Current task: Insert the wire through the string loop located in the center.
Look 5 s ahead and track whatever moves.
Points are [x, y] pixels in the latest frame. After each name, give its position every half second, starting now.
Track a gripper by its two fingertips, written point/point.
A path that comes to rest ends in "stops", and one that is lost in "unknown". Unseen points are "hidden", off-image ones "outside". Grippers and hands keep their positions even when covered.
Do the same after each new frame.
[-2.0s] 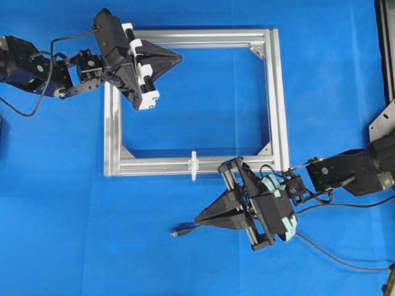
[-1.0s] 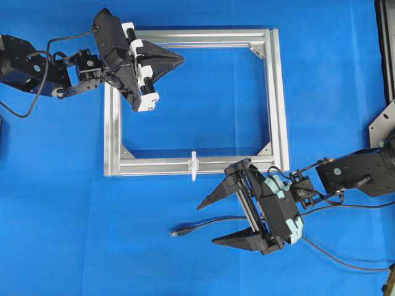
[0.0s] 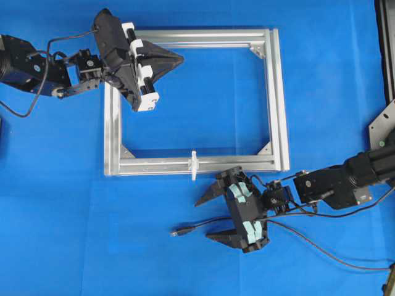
black wire with USB plug: [286, 229] [286, 227] [288, 226] [290, 223] [292, 222] [293, 221] [293, 221] [294, 220] [302, 210] [310, 200] [311, 188]
robot's right gripper: [206, 243]/[195, 206] [203, 227]/[202, 225] [204, 226]/[204, 225] [209, 226]/[209, 225] [214, 224]/[214, 223] [214, 224]/[214, 223] [214, 224]/[214, 223] [214, 224]/[214, 223] [219, 223]/[219, 221] [239, 198]/[239, 197] [248, 186]/[248, 185]

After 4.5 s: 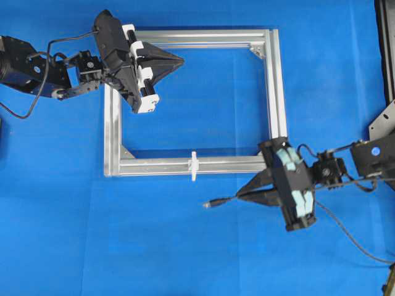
black wire with USB plug: [310, 200] [311, 188] [312, 176] [312, 174] [312, 174] [312, 174] [310, 174] [308, 175] [302, 176] [291, 179] [284, 181]
robot's right gripper: [239, 199]/[239, 197] [248, 186]/[248, 185] [241, 157]/[241, 156] [240, 157]/[240, 156] [240, 158]/[240, 157] [240, 158]/[240, 157] [240, 158]/[240, 157] [238, 159]/[238, 158] [226, 162]/[226, 161] [208, 164]/[208, 163] [197, 164]/[197, 163]

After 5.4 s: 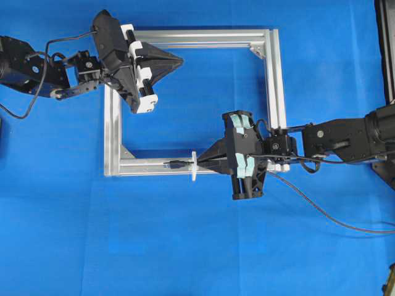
robot's left gripper: [182, 60]/[183, 63] [184, 87]/[184, 90] [183, 155]/[182, 158] [181, 165]/[181, 168] [182, 146]/[177, 190] [178, 147]/[174, 189] [177, 147]/[174, 189] [177, 148]/[174, 189] [177, 148]/[173, 189] [177, 148]/[173, 189] [177, 164]/[176, 170]

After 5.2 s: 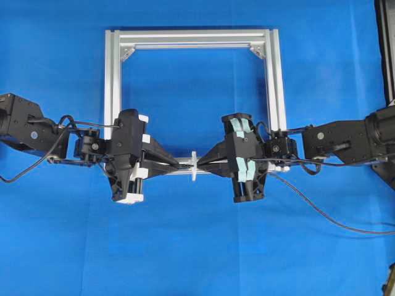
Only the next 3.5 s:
black wire with USB plug: [284, 183] [283, 183] [269, 192] [238, 200] [226, 192] [229, 196] [236, 202] [236, 202]
robot's left gripper: [177, 164]/[176, 171] [177, 165]/[177, 171] [151, 161]/[150, 168] [97, 161]/[96, 168] [69, 157]/[68, 163] [69, 159]/[68, 165] [69, 143]/[64, 181] [77, 142]/[69, 182]
robot's right gripper: [197, 167]/[197, 166] [199, 180]/[197, 159] [213, 190]/[209, 151] [215, 194]/[211, 154] [212, 196]/[207, 155] [212, 196]/[207, 156] [213, 196]/[208, 156] [217, 192]/[212, 150]

